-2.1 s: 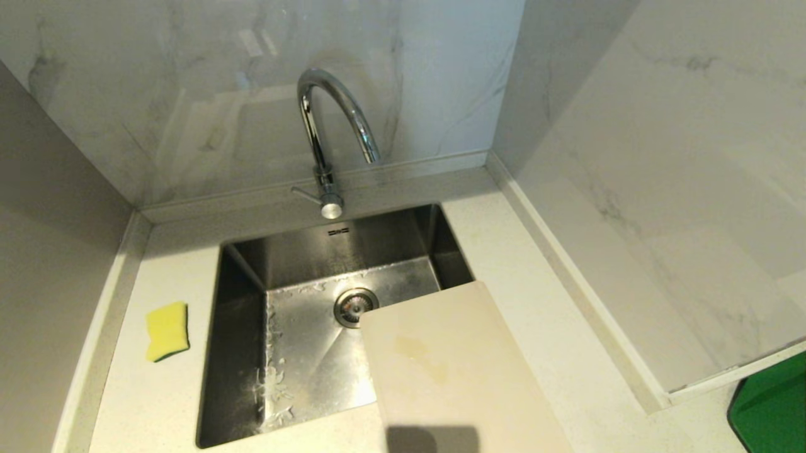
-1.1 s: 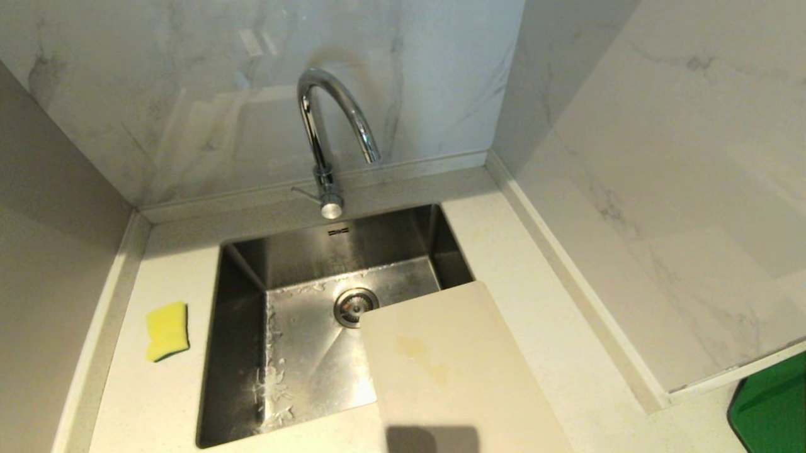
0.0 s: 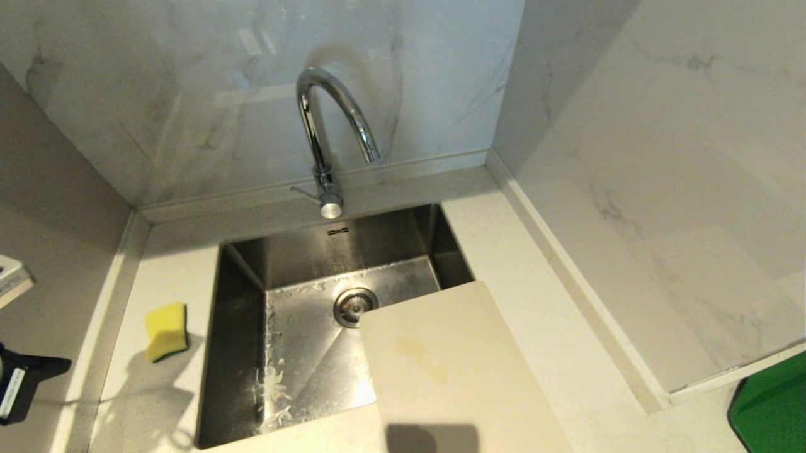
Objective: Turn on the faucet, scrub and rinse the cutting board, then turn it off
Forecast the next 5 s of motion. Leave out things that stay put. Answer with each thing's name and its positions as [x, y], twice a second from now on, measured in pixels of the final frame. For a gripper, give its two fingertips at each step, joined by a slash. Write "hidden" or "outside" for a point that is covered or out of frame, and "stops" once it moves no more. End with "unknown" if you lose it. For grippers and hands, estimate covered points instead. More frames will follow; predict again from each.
yellow and green sponge: [167, 331] [167, 331] [167, 331] [167, 331] [167, 331] [167, 331] [169, 331] [169, 331] [162, 328] [155, 329] [150, 333]
robot's left gripper: [59, 373]/[61, 373] [133, 359]/[134, 359] [142, 355]/[159, 356] [130, 345]/[175, 344] [133, 337]/[187, 334] [138, 338]/[194, 333] [140, 341]/[197, 337] [155, 344]/[182, 342] [163, 339]/[165, 338] [150, 338]/[152, 338] [141, 338]/[143, 338]

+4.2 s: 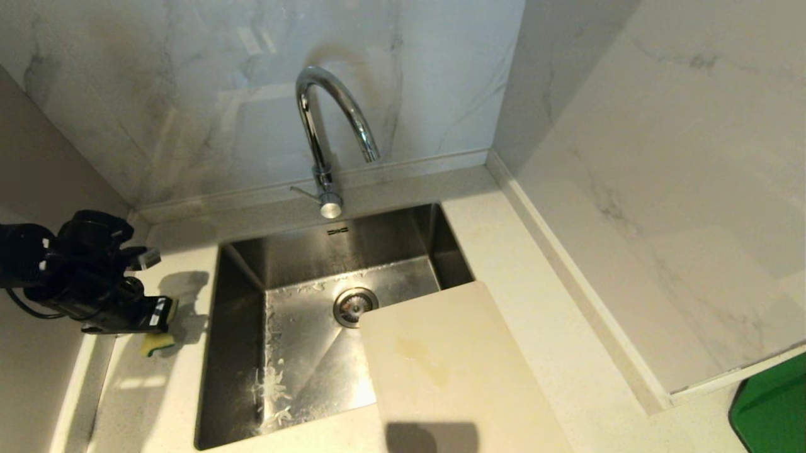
yellow and green sponge: [159, 326] [153, 331] [147, 335] [147, 340] [159, 346] stops
robot's left gripper: [158, 338]/[160, 338] [146, 337]/[148, 337] [137, 344]/[139, 344] [126, 347]/[163, 348] [117, 347]/[171, 347] [140, 322]/[187, 328] [205, 285]/[208, 286] [233, 259]/[234, 259] [259, 225]/[260, 225] [268, 212]/[268, 212] [273, 186]/[274, 186]

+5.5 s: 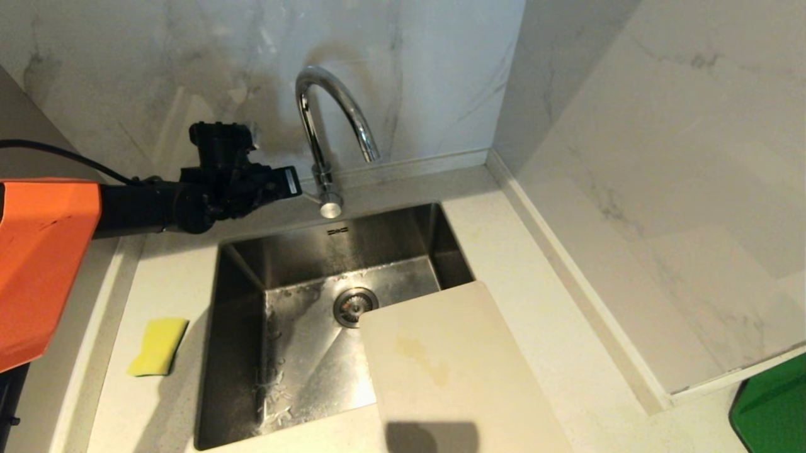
robot's left gripper: [290, 187]/[291, 186] [295, 192]/[296, 192] [304, 194]/[305, 193] [296, 198]/[297, 198] [250, 239]/[251, 239] [174, 291]/[193, 293] [103, 332]/[153, 335] [100, 359]/[159, 359] [107, 367]/[168, 368] [113, 374]/[174, 374] [118, 381]/[178, 380]

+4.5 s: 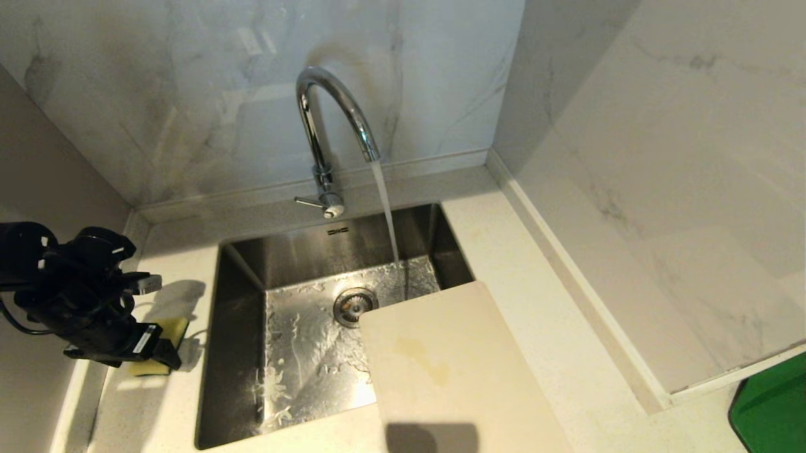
yellow and green sponge: [159, 346] [161, 346] [163, 345] [167, 343] [171, 340] [174, 340] [174, 340] [174, 340] [175, 340] [172, 338] [165, 334]
robot's left gripper: [113, 373]/[174, 374] [117, 380]/[178, 380] [133, 388]/[169, 388] [151, 389]/[152, 389] [141, 374]/[142, 374] [134, 371]/[136, 371] [135, 366]/[175, 358] [146, 370]/[204, 344] [142, 371]/[205, 343] [159, 369]/[198, 351] [171, 361]/[173, 360]

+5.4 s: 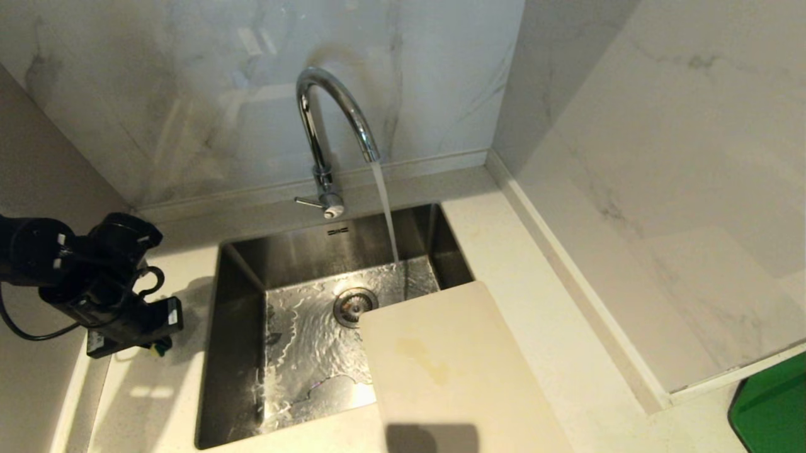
yellow and green sponge: [154, 327] [146, 311] [130, 274] [69, 306] [0, 369] hidden hidden hidden hidden hidden hidden
chrome faucet handle: [320, 206] [320, 206] [320, 206] [320, 206] [320, 206] [320, 206] [320, 206] [320, 206] [320, 206] [320, 206] [329, 184]
robot's left gripper: [162, 354]/[164, 353] [145, 342]/[148, 341] [130, 308]/[132, 309] [83, 346]/[86, 347] [14, 409]/[17, 410] outside outside outside outside stops

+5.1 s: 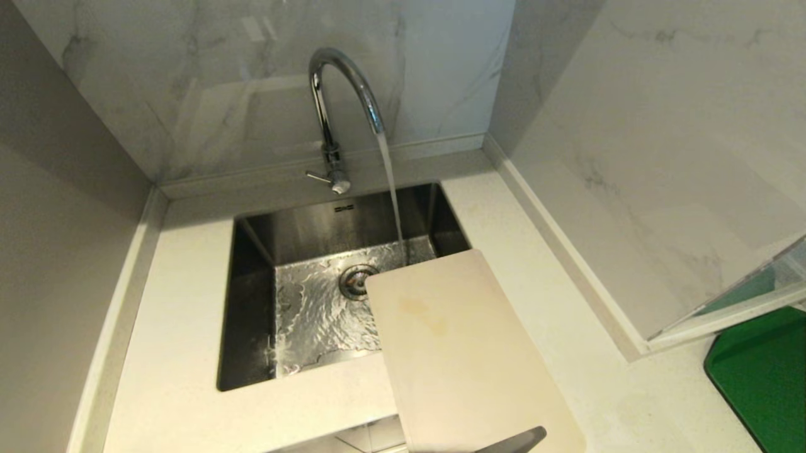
chrome faucet handle: [330, 181] [337, 155] [339, 146] stops
robot's right gripper: outside outside outside outside outside [693, 338]/[764, 435] [591, 328]/[654, 421] [548, 344]/[608, 425] [524, 338]/[575, 407] [503, 356]/[553, 420] [497, 365]/[547, 427]

